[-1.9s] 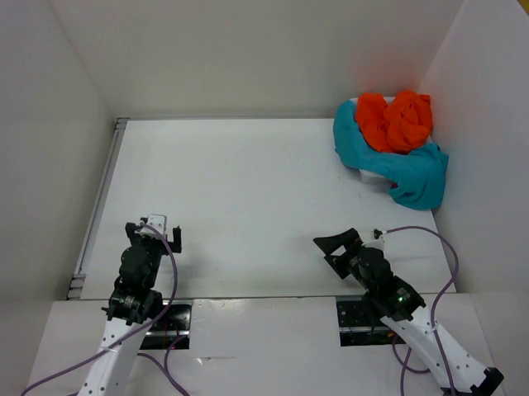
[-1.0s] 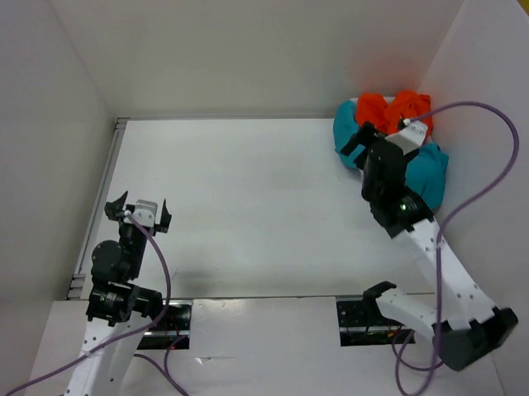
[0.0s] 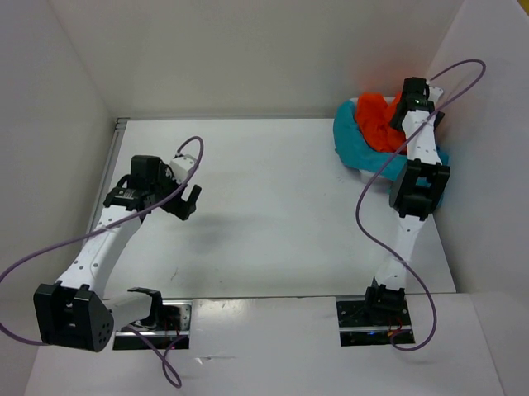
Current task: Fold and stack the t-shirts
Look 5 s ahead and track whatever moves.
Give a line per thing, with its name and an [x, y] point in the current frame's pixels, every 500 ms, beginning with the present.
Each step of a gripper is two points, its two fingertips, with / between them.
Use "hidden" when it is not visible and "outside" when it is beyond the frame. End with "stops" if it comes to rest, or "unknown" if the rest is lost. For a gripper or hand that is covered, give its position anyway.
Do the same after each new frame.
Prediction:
orange t-shirt: [394, 122] [394, 122] [373, 106] [284, 190] [249, 225] [257, 219] [257, 219] [255, 216] [254, 207] [266, 198] [270, 197]
robot's left gripper: [174, 193]/[195, 208] [170, 189]/[192, 204] [158, 177]/[184, 191] [138, 154]/[168, 167] [152, 162]/[177, 181] [176, 225]/[184, 251] [175, 241]/[180, 255] [177, 234]/[186, 257] [187, 225]/[192, 251] [212, 238]/[210, 265] [240, 247]/[235, 275]
robot's right gripper: [402, 131]/[424, 140] [415, 135]/[415, 135] [348, 55]/[348, 55] [301, 84]/[301, 84] [270, 110]/[297, 109] [269, 226]/[295, 220] [264, 288]/[284, 278] [279, 277]/[279, 277] [302, 202]/[302, 202] [319, 160]/[319, 160] [327, 147]/[327, 147]

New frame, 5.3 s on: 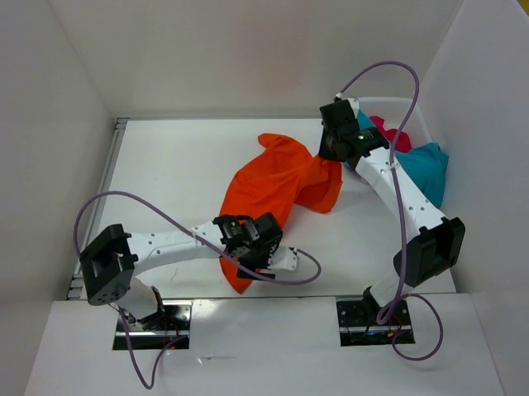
orange t-shirt: [270, 197] [270, 195] [271, 194] [252, 135] [248, 99] [252, 132] [235, 173] [225, 197] [227, 190] [241, 132] [253, 95]
robot's left gripper: [258, 251]/[254, 276] [243, 274]/[233, 298] [247, 279]/[247, 279] [205, 168]/[205, 168] [88, 15]/[88, 15] [159, 197]/[159, 197] [158, 228]/[164, 248] [154, 241]/[158, 259] [155, 246]/[155, 246] [124, 90]/[124, 90] [142, 133]/[142, 133]
robot's right gripper: [328, 152]/[328, 152] [332, 155]/[332, 155] [335, 157]/[335, 157] [322, 93]/[322, 93] outside [305, 179]/[305, 179] [291, 223]/[291, 223] [290, 221]/[290, 221] [295, 217]/[295, 217] [319, 78]/[319, 78] [342, 65]/[342, 65]

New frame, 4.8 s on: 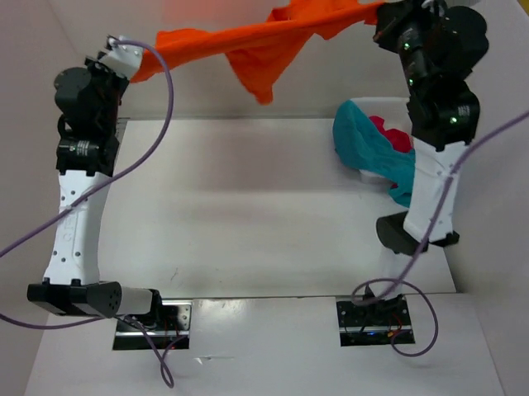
orange t-shirt: [260, 41] [243, 175] [234, 191] [229, 130] [225, 162] [223, 208] [224, 205] [225, 199] [224, 198] stops
robot's left gripper: [106, 66]/[106, 66] [148, 204]/[148, 204] [143, 229]/[143, 229] [99, 80]/[99, 80] [133, 199]/[133, 199] [133, 244]/[133, 244] [126, 242]/[126, 242] [129, 226]/[129, 226] [127, 232]/[128, 233] [101, 219]/[122, 231] [110, 239]/[129, 251]
robot's right gripper: [373, 8]/[373, 8] [320, 218]/[320, 218] [298, 235]/[298, 235] [335, 64]/[335, 64] [315, 211]/[315, 211] [299, 253]/[299, 253] [292, 232]/[292, 232] [297, 200]/[297, 200] [291, 185]/[298, 184] [300, 191]/[320, 193] [313, 215]/[320, 219]

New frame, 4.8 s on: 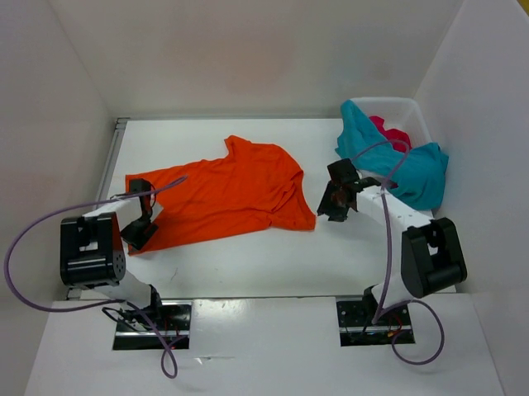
orange t-shirt: [222, 196] [222, 196] [230, 200] [233, 203] stops
robot's left gripper: [110, 238]/[129, 251] [116, 244]/[125, 250] [115, 242]/[115, 242] [112, 236]/[115, 238] [125, 237]/[139, 242] [128, 237]/[139, 242] [126, 239]/[126, 239] [115, 236]/[119, 237] [100, 170]/[121, 181] [273, 196]/[273, 218] [286, 220]/[284, 237]
robot's right gripper: [319, 214]/[328, 218] [309, 220]/[314, 222] [323, 230]/[323, 230] [328, 231]/[341, 243] [311, 244]/[328, 254] [312, 245]/[326, 251] [318, 243]/[318, 243] [318, 244]/[328, 250] [323, 227]/[335, 236] [331, 228]/[342, 237] [332, 226]/[342, 235]

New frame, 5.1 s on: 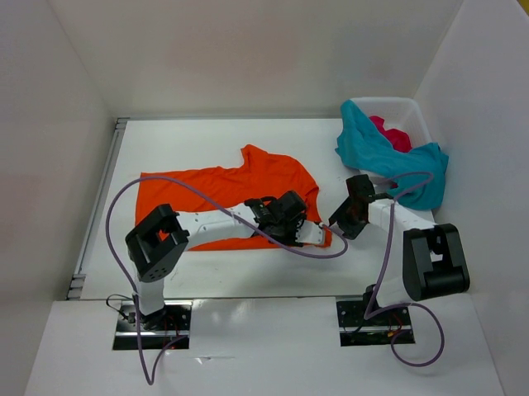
orange t-shirt: [232, 205] [232, 205] [232, 205] [232, 205] [232, 205] [232, 205] [232, 205] [232, 205] [225, 209] [222, 212] [222, 212]
robot's left gripper: [286, 226]/[284, 240] [287, 226]/[286, 236] [282, 228]/[282, 234] [282, 229]/[282, 231] [273, 213]/[273, 213] [262, 206]/[262, 207] [230, 188]/[244, 203] [136, 233]/[157, 242] [114, 238]/[133, 247] [105, 239]/[124, 248] [90, 202]/[116, 207]
robot's right gripper: [332, 226]/[342, 235] [332, 227]/[342, 236] [332, 226]/[342, 235] [332, 226]/[341, 235] [332, 227]/[342, 236] [332, 228]/[341, 236] [327, 224]/[339, 235] [327, 240]/[337, 249] [327, 247]/[327, 247] [324, 247]/[333, 256] [297, 160]/[309, 167]

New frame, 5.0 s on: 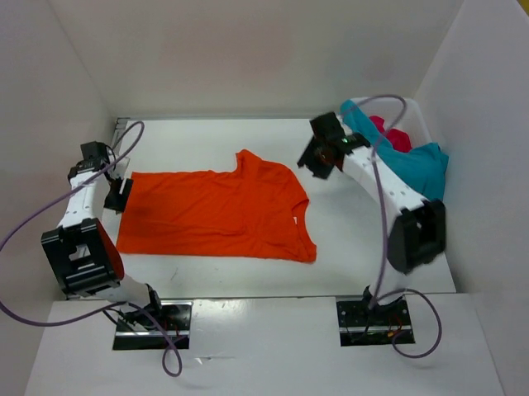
orange t-shirt: [222, 212] [222, 212] [222, 212] [222, 212] [220, 215] [218, 219] [218, 219] [218, 219] [218, 219] [218, 219] [219, 223]
robot's left gripper: [91, 206]/[117, 212] [112, 178]/[135, 181] [128, 177]/[148, 180] [139, 180]/[139, 180] [129, 188]/[131, 189] [136, 159]/[155, 166] [138, 165]/[156, 171] [147, 169]/[154, 171] [151, 172]/[152, 172] [149, 174]/[149, 174] [140, 187]/[140, 187]
robot's right gripper: [301, 167]/[313, 174] [269, 159]/[281, 160] [266, 167]/[271, 167] [276, 165]/[276, 165] [290, 193]/[290, 193] [277, 204]/[288, 205] [279, 176]/[290, 178] [266, 176]/[279, 176] [272, 186]/[282, 186] [281, 185]/[281, 185] [280, 193]/[280, 193]

